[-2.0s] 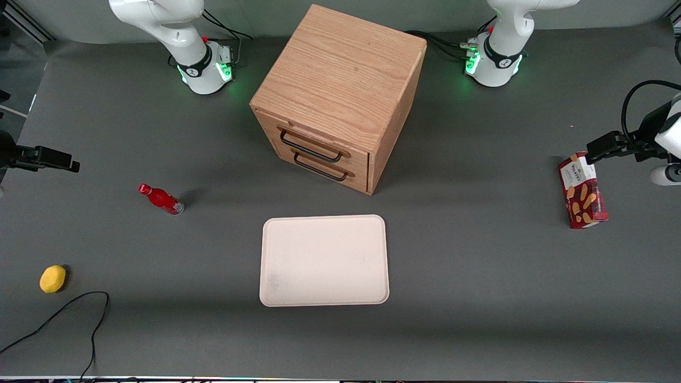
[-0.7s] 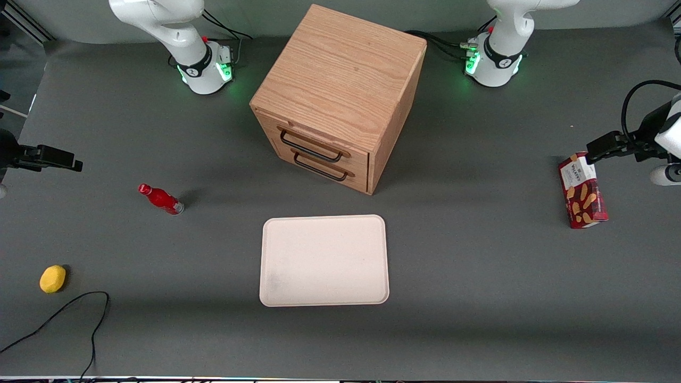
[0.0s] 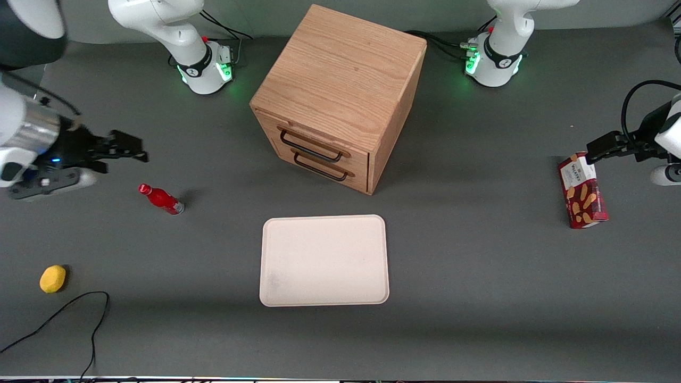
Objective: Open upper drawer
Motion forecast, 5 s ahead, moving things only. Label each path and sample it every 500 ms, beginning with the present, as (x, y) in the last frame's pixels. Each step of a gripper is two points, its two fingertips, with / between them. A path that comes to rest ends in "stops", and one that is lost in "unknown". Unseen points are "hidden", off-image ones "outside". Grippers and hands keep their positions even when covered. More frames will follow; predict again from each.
gripper: (108, 169)/(145, 159) (196, 172)/(230, 153) (250, 178)/(277, 153) (269, 176)/(293, 149) (281, 178)/(303, 150) (286, 177)/(307, 150) (291, 172)/(312, 145) (290, 173)/(310, 146) (292, 176)/(310, 148) (294, 181)/(309, 151) (290, 188)/(305, 158)

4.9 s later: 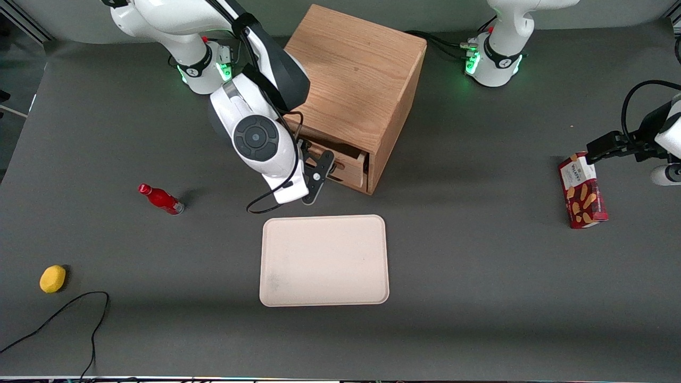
wooden upper drawer with black handle: (330, 110) (328, 113) (326, 117) (325, 118) (322, 125) (318, 132) (313, 142) (308, 150) (305, 156) (303, 160) (301, 164)
gripper: (290, 188)/(305, 157) (288, 191)/(302, 160) (288, 196)/(301, 165) (288, 197)/(300, 165) (283, 202)/(297, 171) (273, 214)/(288, 183) (270, 226)/(285, 195) (262, 234)/(278, 203) (257, 240)/(275, 209) (254, 245)/(273, 215) (253, 250)/(272, 220)

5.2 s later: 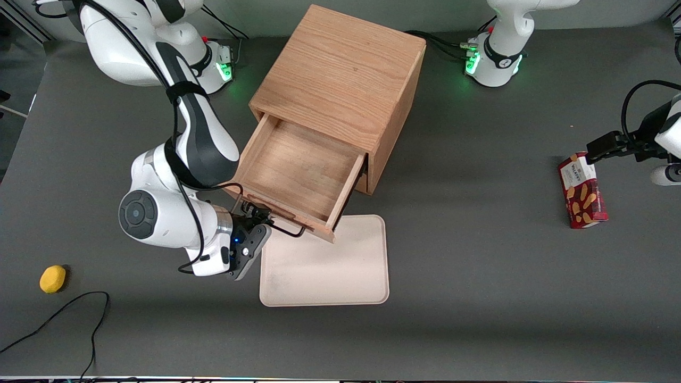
wooden upper drawer with black handle: (300, 166) (297, 171) (295, 175) (293, 178) (292, 181) stops
gripper: (251, 252)/(271, 222) (247, 256)/(267, 226) (243, 261)/(263, 232) (240, 266)/(261, 237) (236, 269)/(258, 241) (233, 271)/(255, 243) (231, 271)/(253, 243) (231, 271)/(253, 243) (220, 273)/(243, 245) (204, 268)/(227, 238) (153, 247)/(182, 219)

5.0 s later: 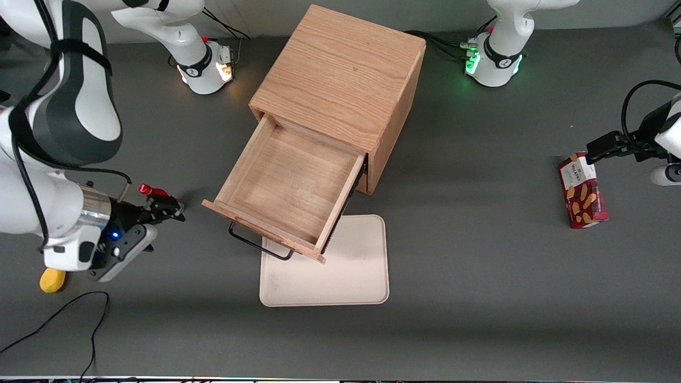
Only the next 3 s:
gripper: (152, 246)/(181, 218) (114, 196)/(150, 179) (83, 166)/(119, 162) (69, 160)/(105, 159) (76, 160)/(112, 159) (73, 162)/(111, 162) (63, 162)/(103, 162)

